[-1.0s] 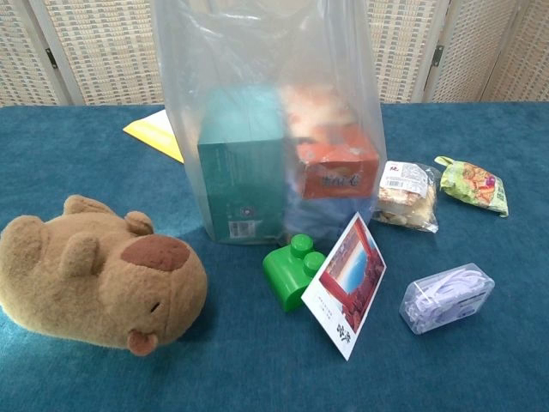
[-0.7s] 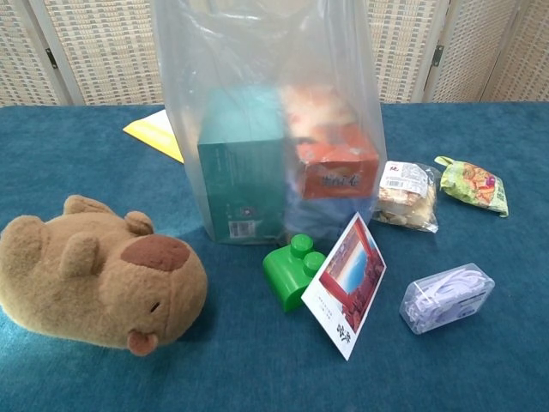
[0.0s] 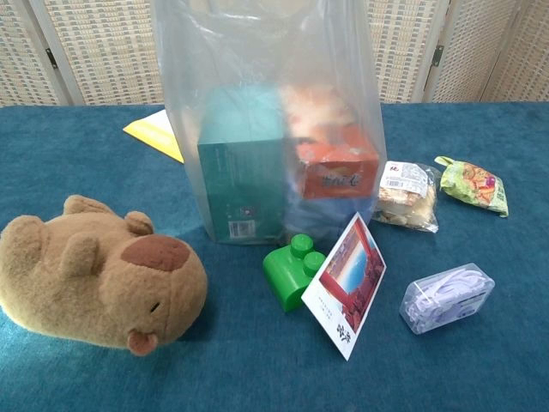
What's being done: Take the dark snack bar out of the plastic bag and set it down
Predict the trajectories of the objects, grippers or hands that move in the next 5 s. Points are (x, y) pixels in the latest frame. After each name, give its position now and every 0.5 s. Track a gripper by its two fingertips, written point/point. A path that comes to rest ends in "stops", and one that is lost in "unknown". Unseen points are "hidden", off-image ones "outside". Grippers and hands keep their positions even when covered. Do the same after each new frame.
translucent plastic bag: (271, 118) (271, 118) (271, 118) (271, 118) (272, 118) (272, 118) (272, 119) (272, 119) (268, 121) (253, 122) (244, 121)
teal box: (243, 163) (243, 163) (243, 163) (243, 163) (243, 163) (243, 163) (243, 163) (243, 163) (243, 163) (229, 162) (211, 163)
orange snack box: (329, 142) (329, 142) (329, 142) (329, 142) (329, 142) (329, 142) (329, 142) (329, 142) (328, 142) (307, 144) (285, 147)
light blue soft pack: (328, 203) (328, 203) (328, 203) (328, 203) (328, 203) (328, 203) (328, 203) (328, 203) (327, 203) (317, 203) (304, 205)
left gripper: outside (9, 8)/(15, 0) (77, 26)/(83, 4) (114, 11)/(119, 0) (155, 6)/(158, 0) (187, 0)/(189, 0) (204, 0)/(207, 0) (221, 0)/(223, 0) (223, 0)/(225, 0) outside outside

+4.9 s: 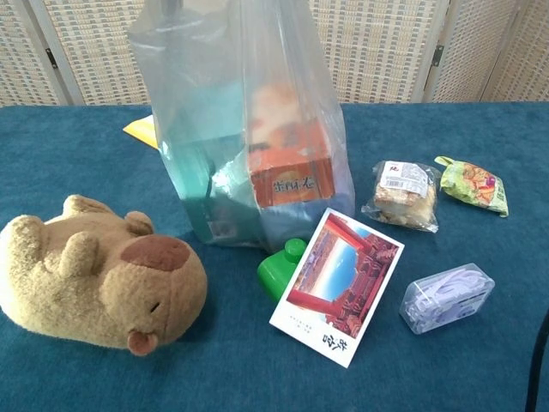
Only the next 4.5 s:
translucent plastic bag: (244, 121) (245, 123) (237, 134) (237, 140) (239, 143) (248, 137) (249, 139) (226, 139) (211, 134) (203, 131)
teal box: (212, 163) (208, 165) (203, 181) (202, 188) (203, 189) (207, 188) (211, 189) (186, 184) (169, 178) (161, 175)
orange snack box: (286, 147) (282, 150) (282, 157) (282, 162) (284, 163) (290, 162) (294, 160) (274, 158) (257, 150) (248, 144)
light blue soft pack: (305, 205) (301, 207) (298, 216) (299, 222) (300, 222) (302, 222) (304, 222) (283, 226) (269, 219) (262, 213)
green toy block: (288, 276) (286, 278) (288, 288) (289, 292) (289, 293) (289, 293) (289, 293) (283, 298) stops
picture postcard: (337, 287) (336, 286) (339, 285) (345, 289) (350, 294) stops
brown capybara plush: (101, 276) (101, 276) (100, 278) (98, 279) (98, 280) (98, 279) (99, 278) (98, 279) (92, 284) (88, 288)

